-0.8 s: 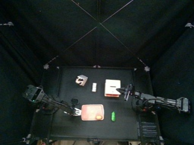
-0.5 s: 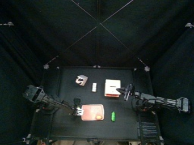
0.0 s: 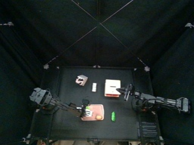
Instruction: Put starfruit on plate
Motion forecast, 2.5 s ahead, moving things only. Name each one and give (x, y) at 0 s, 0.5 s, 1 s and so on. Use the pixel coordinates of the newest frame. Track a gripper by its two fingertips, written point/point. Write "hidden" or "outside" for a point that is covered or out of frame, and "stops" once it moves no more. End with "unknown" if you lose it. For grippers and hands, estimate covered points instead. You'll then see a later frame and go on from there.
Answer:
white slotted spatula: (85, 112) (90, 113) stops
green starfruit: (87, 108) (91, 109) (92, 109) (92, 109) hidden hidden
robot's left gripper: (85, 111)/(91, 113) (89, 112)/(95, 114) stops

